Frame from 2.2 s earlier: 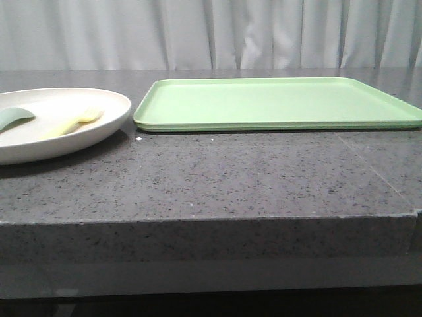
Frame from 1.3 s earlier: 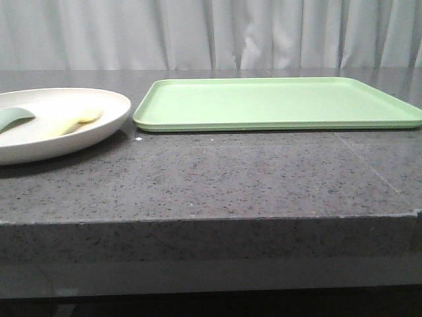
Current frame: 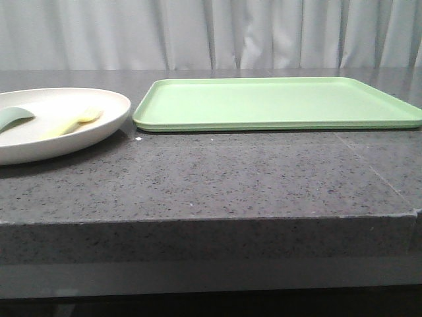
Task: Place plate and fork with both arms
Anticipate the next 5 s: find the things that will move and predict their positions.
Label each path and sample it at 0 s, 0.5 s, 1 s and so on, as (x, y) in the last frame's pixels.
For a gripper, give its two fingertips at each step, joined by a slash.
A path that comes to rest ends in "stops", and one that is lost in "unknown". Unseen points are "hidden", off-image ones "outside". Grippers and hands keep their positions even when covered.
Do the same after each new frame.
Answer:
cream round plate: (55, 124) (55, 124) (55, 124) (55, 124) (55, 124) (55, 124) (55, 124) (53, 123) (52, 123) (56, 120) (53, 114)
yellow plastic fork: (71, 122) (71, 122) (71, 122) (71, 122) (71, 122) (71, 122) (71, 122) (67, 122) (66, 121) (71, 120) (64, 117)
grey-green spoon: (11, 118) (11, 118) (11, 118) (11, 118) (11, 118) (11, 118) (11, 118) (9, 116) (9, 115) (11, 112) (8, 103)

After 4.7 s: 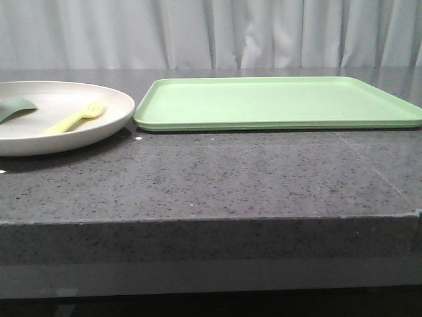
cream round plate: (59, 118) (49, 111) (53, 75) (77, 31) (161, 47) (257, 77) (262, 85) (268, 90) (270, 93) stops
yellow plastic fork: (73, 119) (56, 115) (70, 74) (120, 27) (200, 46) (285, 79) (289, 87) (293, 92) (295, 95) stops
grey-green spoon: (13, 109) (5, 99) (9, 69) (46, 27) (131, 45) (223, 77) (229, 87) (233, 93) (235, 94) stops
robot's left gripper: outside outside outside outside (110, 39)/(111, 38) (178, 76)/(179, 75) (184, 81)/(186, 80) (194, 93)/(196, 93) (196, 92)/(197, 92) (192, 94)/(203, 87) (188, 69)/(200, 62)

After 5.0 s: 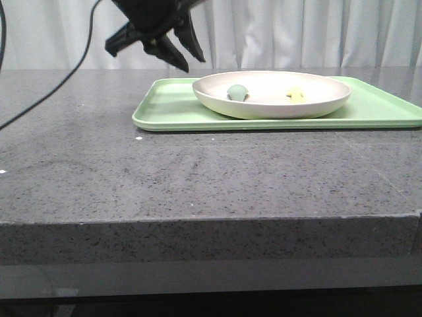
robot's left gripper: (188, 67)/(199, 60) (162, 44)/(168, 42) outside outside outside outside stops
robot's right gripper: outside outside outside outside outside outside (294, 49)/(331, 57) (284, 89)/(318, 95) (285, 97)/(313, 101) (292, 100)/(310, 102) (295, 101)/(307, 102)

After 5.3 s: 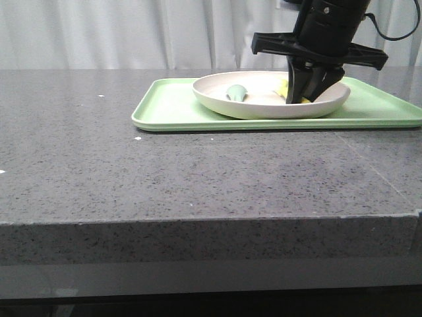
yellow plastic fork: (293, 94) (291, 84) (318, 55) (357, 60) (368, 79) (366, 92) (365, 98) (366, 100) stops
robot's right gripper: (296, 101)/(306, 102) (297, 89)/(304, 90) (309, 60)/(317, 61) (376, 51)/(384, 51) (374, 82)/(382, 83) (369, 101)/(377, 102) (369, 102)/(377, 103) (367, 102)/(380, 103) (367, 102)/(387, 103) (383, 60)/(400, 61) (407, 18)/(407, 18)

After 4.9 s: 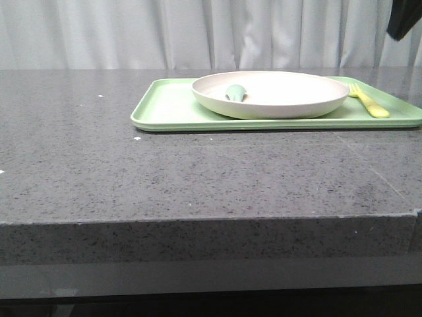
robot's right gripper: (402, 30)/(402, 30) outside outside outside outside stops

